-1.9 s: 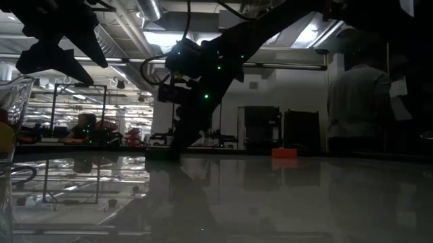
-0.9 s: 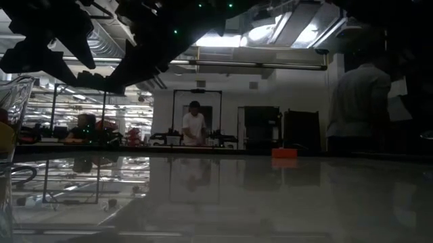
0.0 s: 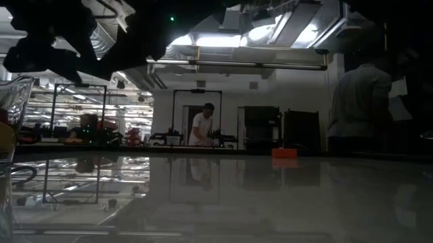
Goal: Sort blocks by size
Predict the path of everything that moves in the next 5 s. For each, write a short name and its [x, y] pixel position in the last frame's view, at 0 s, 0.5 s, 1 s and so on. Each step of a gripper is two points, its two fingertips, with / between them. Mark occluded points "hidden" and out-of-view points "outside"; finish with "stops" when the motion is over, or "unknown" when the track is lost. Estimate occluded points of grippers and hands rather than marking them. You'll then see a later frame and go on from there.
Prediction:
dark green block: [89, 68] [78, 61] [72, 57] [38, 50] hidden hidden hidden hidden hidden hidden hidden
robot's left gripper: [81, 82]/[95, 64] [82, 70]/[87, 56] [75, 64]/[81, 51] [62, 59]/[66, 48] outside outside outside outside outside outside outside
robot's right gripper: [93, 65]/[96, 65] [85, 59]/[85, 54] [84, 59]/[84, 51] [98, 68]/[101, 54] [170, 110]/[165, 95] [242, 133]/[238, 126] [269, 136]/[270, 134] [277, 134]/[278, 131] [275, 132]/[276, 129] [262, 138]/[272, 135] [269, 147]/[280, 141]

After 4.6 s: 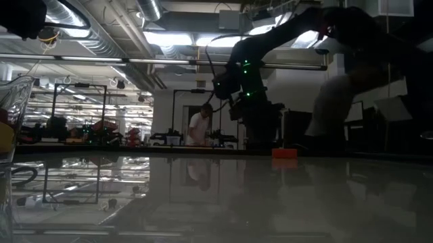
robot's right gripper: [262, 139]/[273, 135] [269, 147]/[280, 141] [269, 147]/[280, 141] [266, 142]/[279, 135] [254, 145]/[270, 140] [259, 145]/[276, 139] [259, 146]/[276, 141] [262, 146]/[279, 140] [273, 140]/[285, 133] [282, 138]/[292, 128] [285, 141]/[292, 130]

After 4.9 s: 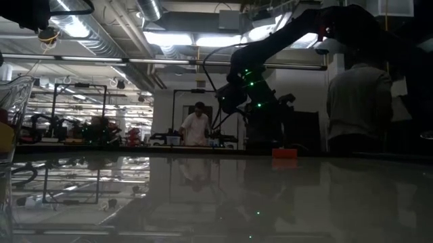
orange block: [284, 153] [284, 153] [283, 153] [285, 153] [285, 153] [283, 152] [279, 152] [275, 154] stops
robot's right gripper: [285, 141]/[293, 129] [279, 140]/[286, 128] [273, 143]/[280, 132] [274, 143]/[282, 132] [282, 140]/[290, 128] [282, 142]/[289, 131] [272, 149]/[280, 140] [252, 155]/[265, 152] [226, 146]/[241, 149] [239, 98]/[251, 97] [277, 104]/[290, 97]

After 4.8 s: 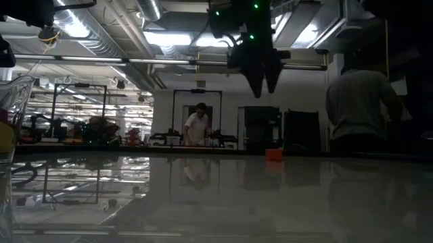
orange block: [273, 155] [273, 155] [273, 155] [273, 154] [272, 152] [261, 151] [223, 145] [161, 102] [129, 62] [122, 52] [121, 50]
robot's left gripper: outside outside outside outside outside outside outside [1, 55]/outside [84, 26]/outside [116, 47]/[112, 25] [126, 57]/[122, 38]
robot's right gripper: [257, 92]/[269, 88] [270, 124]/[288, 119] [235, 124]/[254, 124] [261, 126]/[278, 122] [271, 143]/[289, 137] [260, 152]/[278, 148] [241, 154]/[247, 155] [151, 94]/[157, 105] [124, 64]/[129, 75] [118, 54]/[123, 65] [116, 49]/[121, 60]

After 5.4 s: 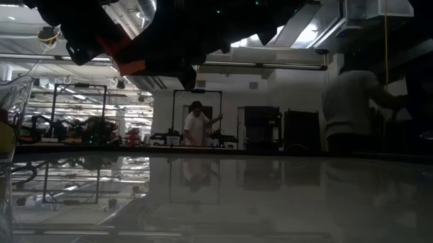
orange block: [120, 49] [17, 5] hidden hidden hidden hidden hidden hidden hidden hidden hidden
robot's left gripper: [121, 51]/[119, 43] [49, 4]/outside outside outside outside [100, 11]/outside [105, 45]/[99, 37] [103, 56]/[95, 50] [105, 57]/[98, 56] [111, 66]/[109, 62] [113, 73]/[115, 69]
robot's right gripper: [117, 51]/[121, 62] [133, 36]/[140, 64] [189, 26]/[190, 47] [250, 5]/[242, 21] [305, 35]/[296, 51] [342, 31]/[330, 48] [358, 43]/[343, 60] [362, 58]/[345, 75] stops

